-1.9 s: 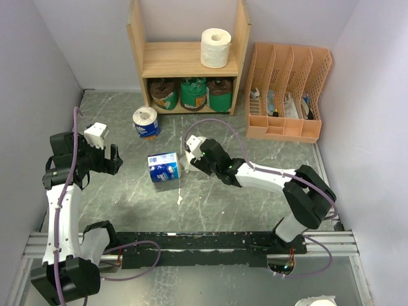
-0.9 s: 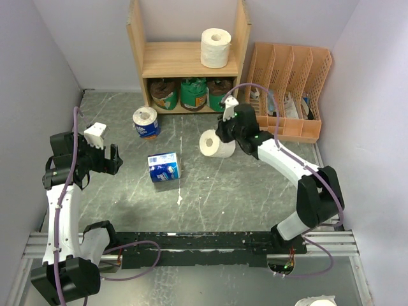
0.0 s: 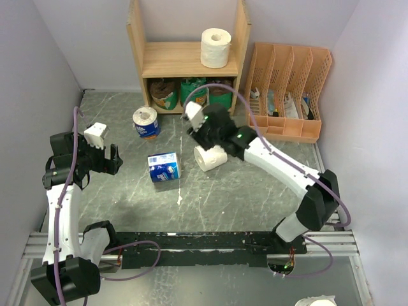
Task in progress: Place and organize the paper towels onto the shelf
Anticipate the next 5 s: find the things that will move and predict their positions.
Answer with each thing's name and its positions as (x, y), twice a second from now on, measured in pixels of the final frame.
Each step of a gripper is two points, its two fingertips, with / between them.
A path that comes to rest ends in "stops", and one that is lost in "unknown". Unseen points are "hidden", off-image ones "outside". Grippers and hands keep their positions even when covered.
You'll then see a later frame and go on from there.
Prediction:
white paper towel roll: (210, 157) (209, 157) (209, 156) (210, 154) (212, 152) (222, 131) (210, 127) (214, 97) (224, 61) (220, 65) (221, 57)
robot's right gripper: (199, 139)/(205, 132) (200, 154)/(209, 139) (194, 159)/(203, 142) (199, 160)/(206, 144) (202, 149)/(204, 146) (228, 114)/(235, 111) (214, 122)/(220, 121) (220, 99)/(226, 102) (239, 55)/(244, 62) (231, 62)/(236, 69) (231, 53)/(236, 59)

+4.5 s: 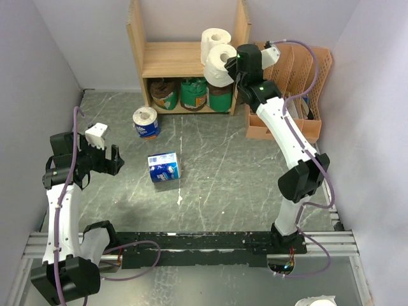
white paper towel roll: (220, 66) (221, 57) stops
white paper towel roll: (215, 48) (214, 40) (212, 36) stops
blue-wrapped paper roll: (164, 167) (164, 167) (164, 167) (164, 167) (164, 167) (164, 167) (164, 167) (164, 167) (167, 158) (173, 135) (184, 104)
robot's left gripper: (104, 155)/(123, 161) (104, 154)/(123, 161) (104, 154)/(123, 161) (104, 155)/(123, 161) (110, 150)/(127, 160) (138, 153)/(149, 158) (144, 162)/(156, 161) (150, 167)/(161, 164) (160, 166)/(160, 166) (166, 130)/(167, 130) (180, 105)/(181, 108)
robot's right gripper: (231, 61)/(236, 67) (231, 53)/(236, 59) (228, 47)/(235, 54) (223, 23)/(239, 37) (209, 75)/(232, 61) (234, 172)/(249, 155) (242, 166)/(259, 152) (242, 166)/(259, 152) (242, 166)/(259, 152) stops

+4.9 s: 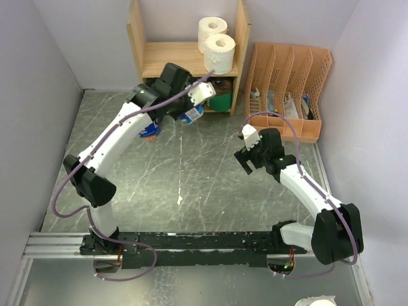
blue-wrapped paper roll: (188, 109) (154, 67) (153, 58) (152, 50) stops
robot's left gripper: (182, 106)/(183, 109) (161, 72)/(161, 75) (153, 63)/(154, 66) (152, 45)/(155, 57) (146, 27)/(156, 49) (131, 31)/(155, 54) (140, 116)/(151, 130) (147, 117)/(157, 131) (148, 119)/(157, 132) (148, 117)/(157, 129) (147, 116)/(155, 127)

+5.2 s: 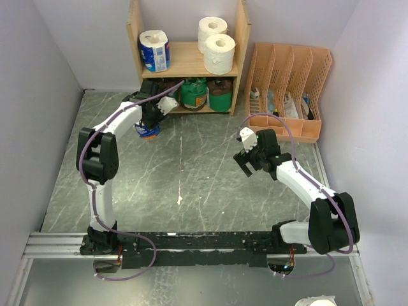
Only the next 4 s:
blue-wrapped paper roll with orange trim: (147, 123) (162, 120) (184, 107) (183, 72) (187, 64) (184, 58) (185, 55) (184, 51) (184, 48)
robot's left gripper: (148, 119)/(154, 128) (152, 118)/(157, 125) (183, 99)/(184, 109) (185, 79)/(184, 90) (188, 68)/(189, 78) (186, 60)/(187, 71) (186, 55)/(188, 70) (183, 47)/(188, 69) (185, 39)/(191, 58)

